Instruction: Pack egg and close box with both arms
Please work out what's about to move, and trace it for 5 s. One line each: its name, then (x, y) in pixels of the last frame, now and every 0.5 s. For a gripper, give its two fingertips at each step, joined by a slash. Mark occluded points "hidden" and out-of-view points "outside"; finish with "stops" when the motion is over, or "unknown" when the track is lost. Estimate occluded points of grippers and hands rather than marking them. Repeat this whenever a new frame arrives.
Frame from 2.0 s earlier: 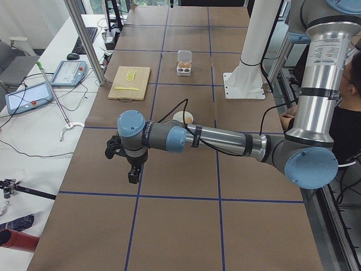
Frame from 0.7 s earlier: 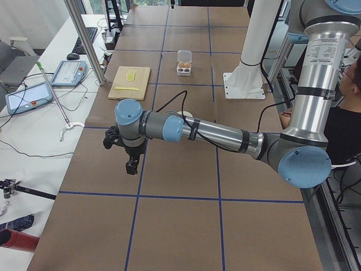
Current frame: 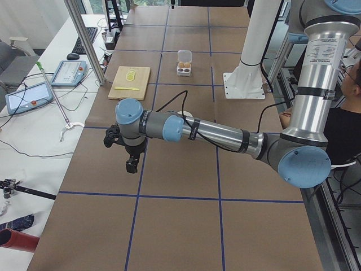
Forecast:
left gripper: (130, 173)/(133, 171) (142, 154)/(144, 152) (153, 134)/(155, 133) (164, 120)/(166, 118) (174, 118)/(177, 116) (183, 117)/(187, 114) (187, 118)/(191, 116) (187, 120)/(191, 118) (187, 121)/(190, 119) (189, 122)/(188, 119) (189, 122)/(186, 119)

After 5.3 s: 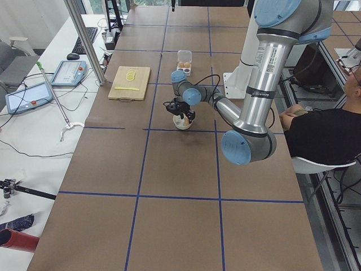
brown egg: (187, 121) (187, 121) (186, 116) (181, 101) (177, 87) (175, 75) (179, 69) (180, 65) (180, 66) (180, 66) hidden
left gripper: (190, 123)/(184, 119) (190, 123)/(184, 119) (189, 117)/(183, 114) (184, 103)/(179, 99) (180, 89)/(175, 85) (178, 77)/(173, 73) (182, 70)/(176, 67) (183, 66)/(178, 64) (184, 67)/(178, 64) (182, 70)/(177, 67) (173, 76)/(173, 74)
right gripper: (173, 11)/(174, 11) (173, 11)/(174, 11) (172, 11)/(174, 11) (172, 11)/(174, 11) (172, 11)/(173, 11) (171, 11)/(173, 11) (171, 12)/(173, 12) (172, 12)/(173, 12) (172, 12)/(174, 12) (172, 14)/(174, 14) (171, 19)/(173, 19)

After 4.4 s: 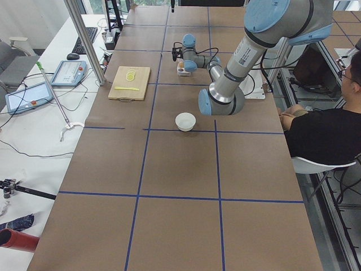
left gripper: (184, 68)/(178, 65) (175, 74)/(174, 72) (165, 84)/(167, 82) (152, 100)/(154, 98) (140, 115)/(143, 114) (137, 129)/(139, 127) (134, 143)/(136, 142) (132, 160)/(135, 159) (130, 176)/(133, 174) (132, 178)/(135, 177) (133, 180)/(136, 178)
right gripper: (172, 12)/(174, 12) (171, 17)/(173, 17) (173, 27)/(174, 27) (178, 47)/(180, 47) (181, 61)/(183, 61) (175, 50)/(177, 50) (170, 37)/(172, 37) (168, 22)/(170, 22) (166, 7)/(168, 7) stops

